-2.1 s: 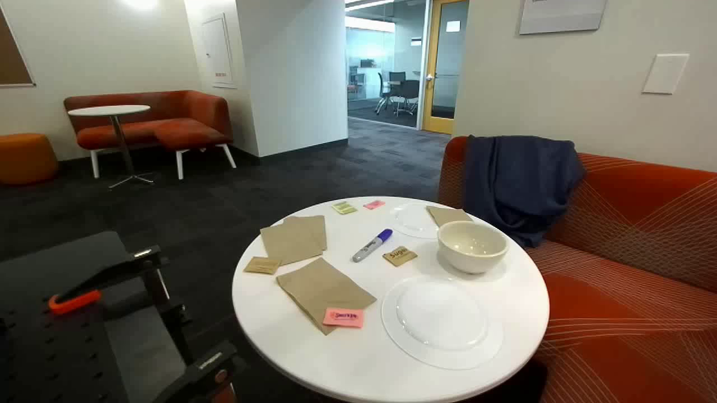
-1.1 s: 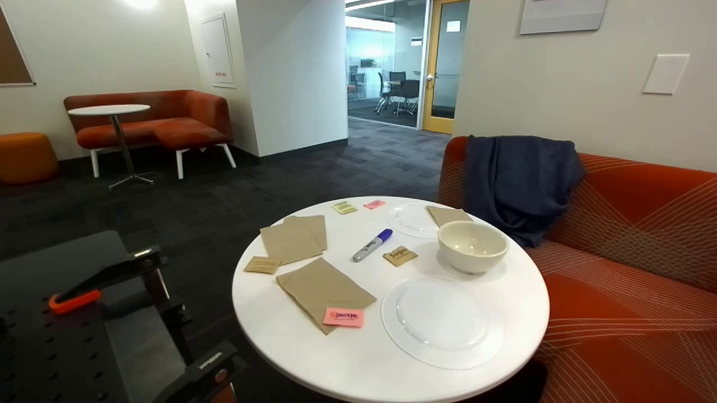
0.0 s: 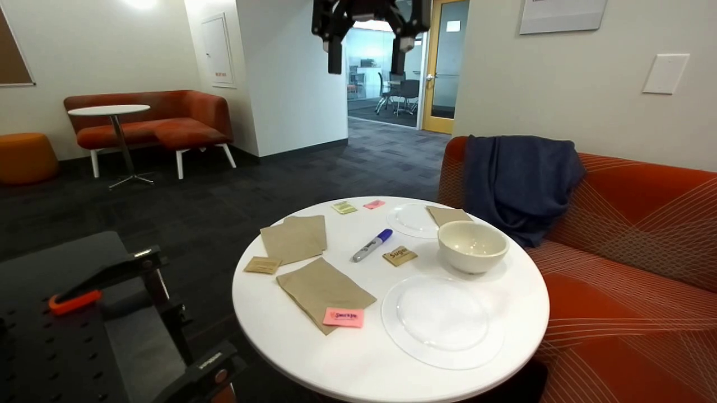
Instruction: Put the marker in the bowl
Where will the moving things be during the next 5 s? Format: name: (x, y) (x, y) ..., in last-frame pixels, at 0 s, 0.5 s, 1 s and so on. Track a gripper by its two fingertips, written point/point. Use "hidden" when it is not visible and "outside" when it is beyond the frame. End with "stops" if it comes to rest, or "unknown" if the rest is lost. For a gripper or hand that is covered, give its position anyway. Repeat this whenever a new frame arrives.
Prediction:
gripper: (396, 75)/(338, 74) (379, 132)/(333, 128) (378, 172)/(338, 164) (381, 208)/(345, 198) (382, 224)/(349, 214) (392, 226)/(359, 217) (393, 224)/(362, 216) (387, 227)/(357, 220) (387, 237)/(358, 228) (380, 245)/(363, 238) (376, 243)/(369, 240)

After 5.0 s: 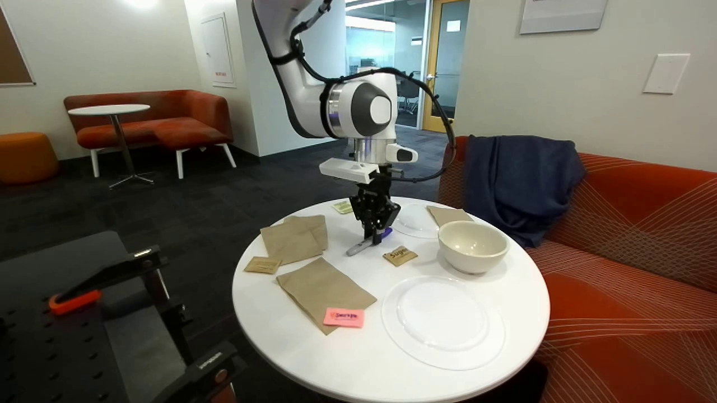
gray marker with purple cap: (370, 242) (392, 214) (418, 188) (451, 175) (472, 185) (479, 198) (478, 192) (477, 187) (483, 189) (493, 195) (495, 212)
gripper: (376, 243)/(369, 240) (396, 224)/(388, 222) (425, 188)/(416, 186) (460, 175)/(452, 173) (479, 188)/(472, 186) (486, 202)/(479, 199) (494, 201)/(488, 198) (483, 187)/(478, 185) (486, 186)/(482, 185) (496, 197)/(493, 195) (499, 213)/(496, 211)

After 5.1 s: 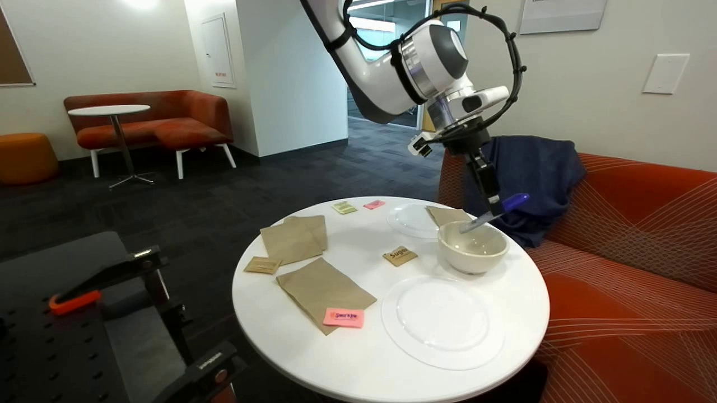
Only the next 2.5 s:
gray marker with purple cap: (495, 214) (489, 234) (487, 241) stops
gripper: (499, 214)/(495, 211) (504, 213)/(494, 206) (519, 185)/(507, 178) (520, 138)/(507, 135) (493, 93)/(478, 97) (473, 77)/(457, 83)

